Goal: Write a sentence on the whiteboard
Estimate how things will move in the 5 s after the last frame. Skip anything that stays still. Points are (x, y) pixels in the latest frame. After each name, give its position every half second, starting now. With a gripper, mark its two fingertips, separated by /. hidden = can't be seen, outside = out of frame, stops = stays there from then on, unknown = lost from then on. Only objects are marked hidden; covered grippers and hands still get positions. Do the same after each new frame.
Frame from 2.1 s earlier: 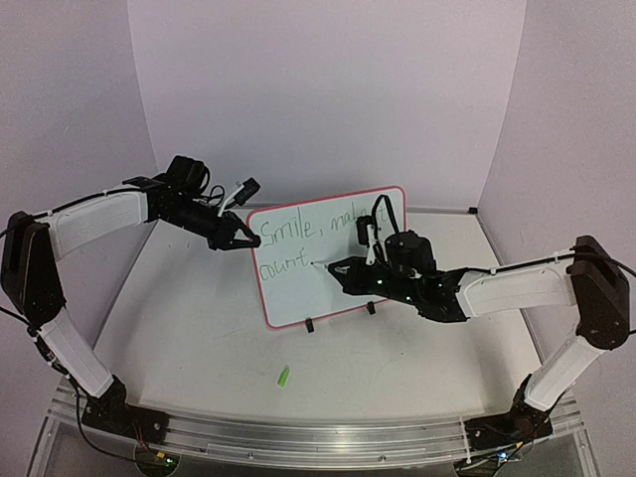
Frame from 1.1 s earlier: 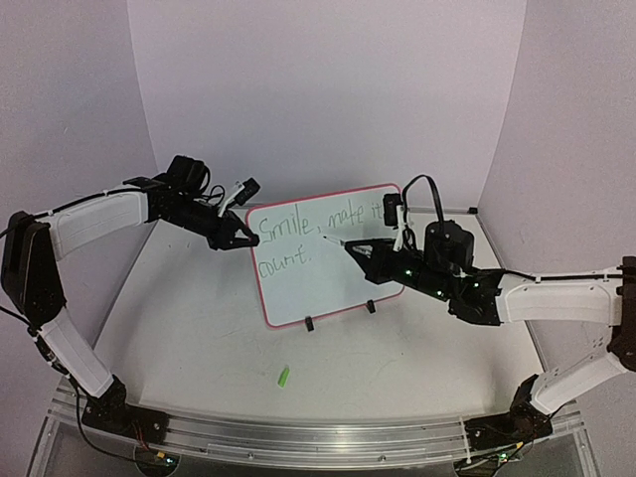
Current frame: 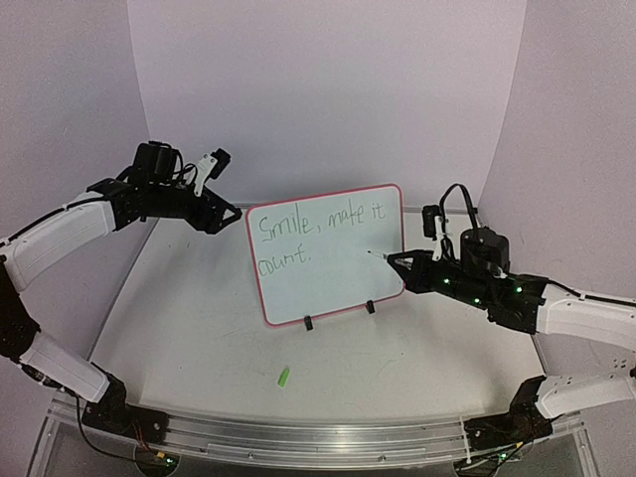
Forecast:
white marker pen: (393, 259) (409, 279) (415, 288) (410, 298) (411, 296) (411, 296) (389, 309) (375, 336) (373, 357) (366, 368) (363, 372)
green marker cap: (284, 377) (284, 377) (284, 377) hidden hidden hidden hidden (320, 394) (335, 395) stops
left gripper: (240, 218)/(240, 211) (247, 302)/(248, 296) (251, 337)/(253, 331) (288, 386)/(295, 371) (284, 390)/(295, 375) (290, 389)/(297, 379) (295, 393)/(301, 387) (317, 400)/(319, 395) (331, 401)/(332, 397) stops
right gripper: (387, 260)/(389, 255) (404, 280)/(405, 275) (409, 289)/(410, 284) (403, 299)/(405, 294) (404, 296)/(405, 292) (404, 296)/(405, 292) (384, 311)/(384, 306) (374, 339)/(372, 334) (372, 359)/(369, 354) (368, 368)/(364, 363) (365, 374)/(361, 368)

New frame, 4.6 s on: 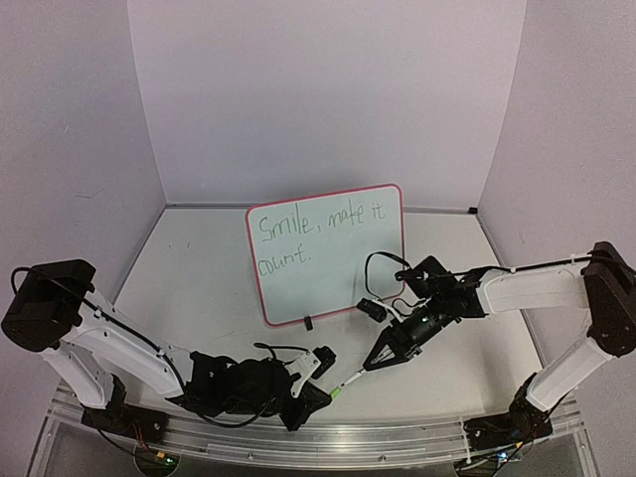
white marker pen: (364, 371) (363, 373) (362, 376) (361, 380) (360, 384) (359, 383) (360, 383) (360, 383) (360, 383) (359, 383) (360, 368)
green marker cap: (332, 395) (333, 396) (336, 398) (339, 401) (339, 405) (338, 403) (340, 401) (341, 401) (341, 401) (340, 401) (340, 384)
right gripper: (367, 371)/(363, 366) (364, 375)/(361, 369) (362, 379)/(358, 374) (360, 385)/(356, 380) (359, 389)/(355, 384) (358, 388)/(353, 383) (358, 388)/(354, 383) (359, 389)/(354, 384) (358, 389)/(353, 384) (356, 389)/(351, 384) (354, 375)/(350, 370)

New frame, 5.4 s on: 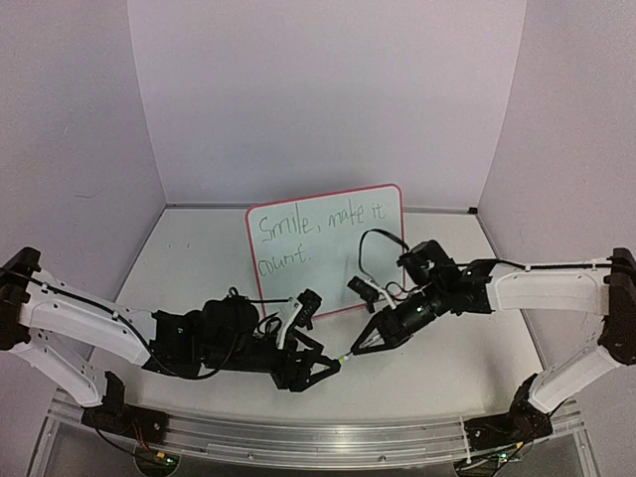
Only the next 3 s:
white marker pen: (362, 347) (421, 312) (449, 284) (443, 287) (440, 292) stops
green marker cap: (341, 360) (404, 316) (435, 285) (429, 276) (424, 278) stops
left gripper: (338, 369)/(338, 362) (283, 340)/(284, 333) (252, 316)/(253, 310) (229, 306)/(230, 300) (189, 269)/(179, 253) (169, 275)/(160, 255) (156, 279)/(148, 255)
right gripper: (354, 355)/(351, 350) (417, 314)/(417, 309) (444, 286)/(444, 281) (448, 273)/(449, 268) (449, 259)/(461, 242) (467, 272)/(474, 253) (479, 281)/(483, 260)

